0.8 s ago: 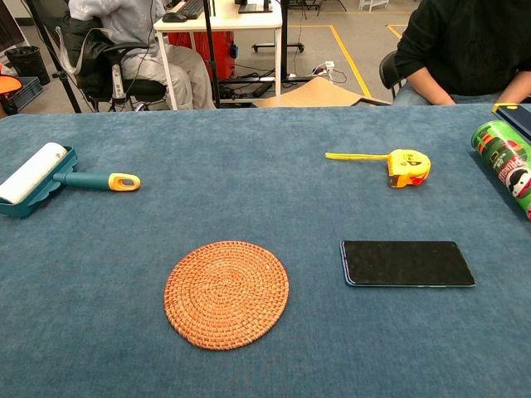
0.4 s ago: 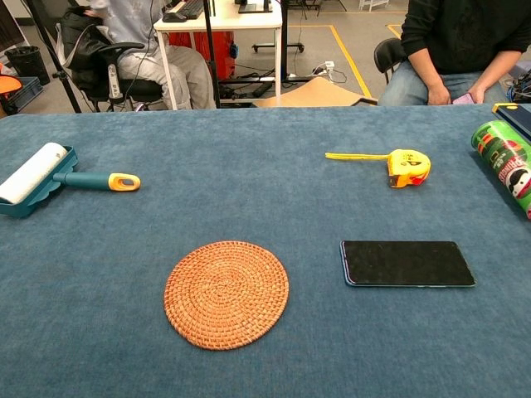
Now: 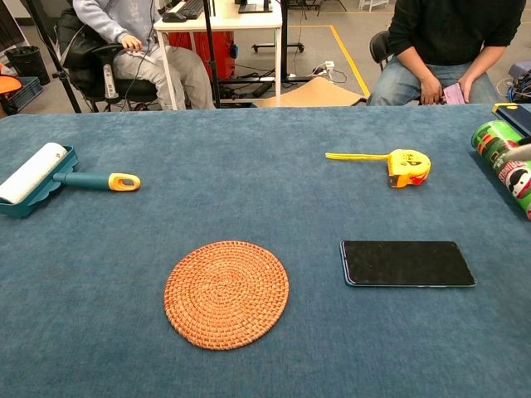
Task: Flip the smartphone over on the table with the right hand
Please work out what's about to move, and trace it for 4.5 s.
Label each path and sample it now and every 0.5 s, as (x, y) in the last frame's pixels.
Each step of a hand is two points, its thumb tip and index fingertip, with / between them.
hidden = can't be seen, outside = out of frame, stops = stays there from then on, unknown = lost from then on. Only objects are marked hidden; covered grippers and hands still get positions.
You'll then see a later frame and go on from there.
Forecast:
light blue smartphone: (407, 264) (407, 264) (407, 264) (407, 265) (400, 261) (344, 231) (324, 184) (332, 201) (345, 221) (373, 246)
right robot hand: (529, 224)/(505, 156) (443, 281)/(368, 218) (413, 287)/(341, 235) (402, 290)/(342, 239) (392, 286)/(339, 236) (335, 248)/(302, 184) (320, 167)/(317, 122) (335, 183)/(333, 148) (362, 190)/(362, 157) (417, 167)/(424, 111)

